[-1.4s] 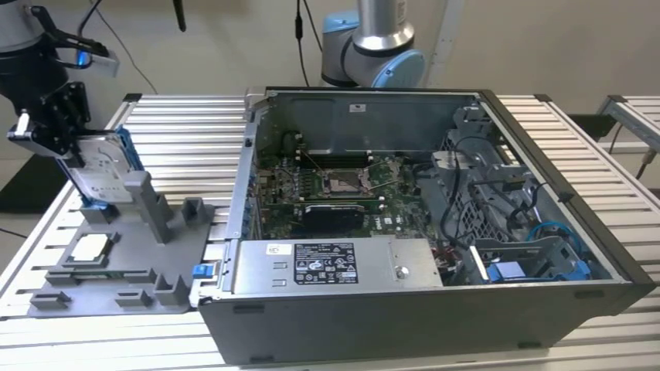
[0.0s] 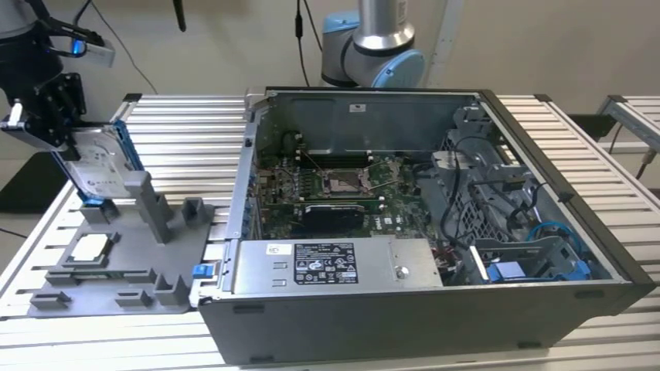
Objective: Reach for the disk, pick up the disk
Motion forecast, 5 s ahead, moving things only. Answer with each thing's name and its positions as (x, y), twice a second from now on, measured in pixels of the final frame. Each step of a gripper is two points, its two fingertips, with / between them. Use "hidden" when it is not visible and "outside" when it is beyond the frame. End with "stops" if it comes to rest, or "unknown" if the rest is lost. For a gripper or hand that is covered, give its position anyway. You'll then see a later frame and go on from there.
hard disk in blue caddy: (103, 164) (100, 159) (98, 155) (95, 150) (92, 145) (89, 140) (86, 133) (82, 125) (78, 117) (73, 109) (68, 100)
black robot gripper: (71, 158)/(76, 150) (68, 153)/(73, 146) (65, 149)/(70, 142) (62, 144)/(67, 137) (58, 140)/(64, 133) (55, 134)/(60, 127) (51, 127)/(56, 120) (46, 120)/(51, 113) (41, 112)/(46, 104) (35, 102)/(41, 95) (28, 93)/(35, 86)

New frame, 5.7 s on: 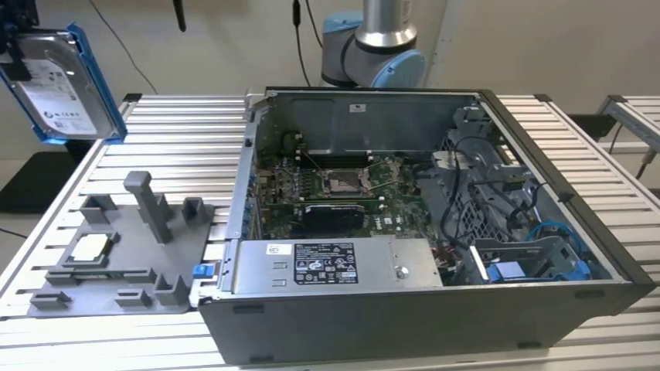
hard disk in blue caddy: (61, 87) (56, 78) (52, 69) (47, 59) (42, 48) (38, 38) (33, 28) (30, 23) stops
black robot gripper: (19, 78)/(26, 72) (13, 69)/(20, 62) (7, 59)/(14, 53) outside outside outside outside outside outside outside outside

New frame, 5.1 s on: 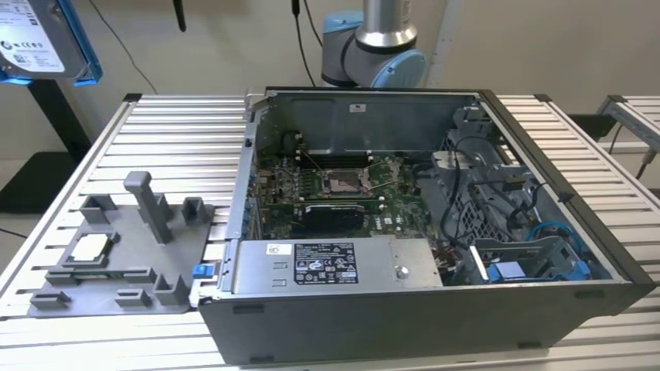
hard disk in blue caddy: (29, 19) (34, 19) (41, 19) (48, 19) (57, 19) (67, 19) (77, 19) (85, 19) (96, 19) (104, 19) (113, 19)

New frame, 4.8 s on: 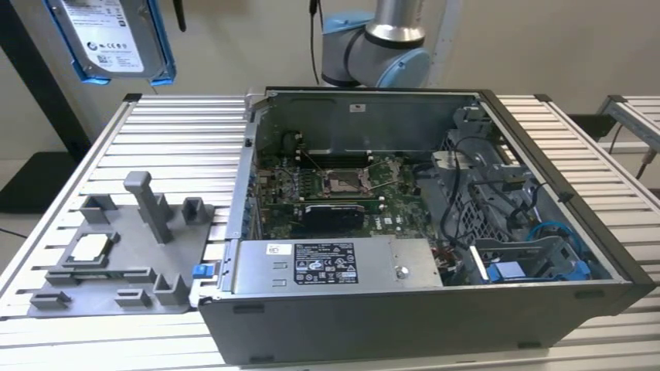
hard disk in blue caddy: (109, 19) (120, 19) (130, 19) (141, 19) (151, 19) (168, 19) (181, 19) (194, 19) (206, 19) (219, 19) (231, 20)

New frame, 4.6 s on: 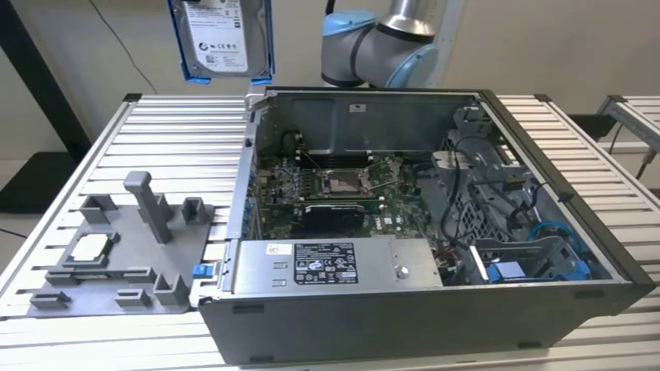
hard disk in blue caddy: (222, 20) (233, 20) (245, 20) (253, 20) (258, 20) (264, 20) (269, 20) (271, 20) (273, 20) stops
black robot gripper: outside outside (221, 1)/(224, 0) (224, 1)/(227, 0) (230, 1)/(233, 0) (236, 1)/(239, 0) (242, 1)/(244, 0) (244, 1)/(246, 0) (247, 2)/(249, 0) (250, 2)/(252, 0) (253, 2)/(255, 0)

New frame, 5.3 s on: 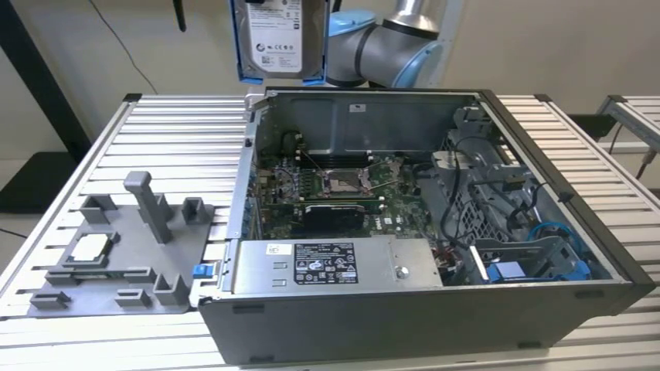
hard disk in blue caddy: (279, 21) (288, 21) (297, 21) (306, 21) (316, 22) (325, 23) (334, 23) (341, 24) (347, 25) (352, 25) (358, 26)
black robot gripper: (255, 2)/(257, 0) (264, 3)/(266, 0) (273, 3)/(275, 0) (282, 4)/(284, 0) (292, 5)/(293, 1) (302, 6)/(303, 1) (312, 7)/(312, 2) (320, 7)/(320, 2) (326, 8)/(326, 3) (332, 9)/(332, 4) (338, 9)/(338, 4)

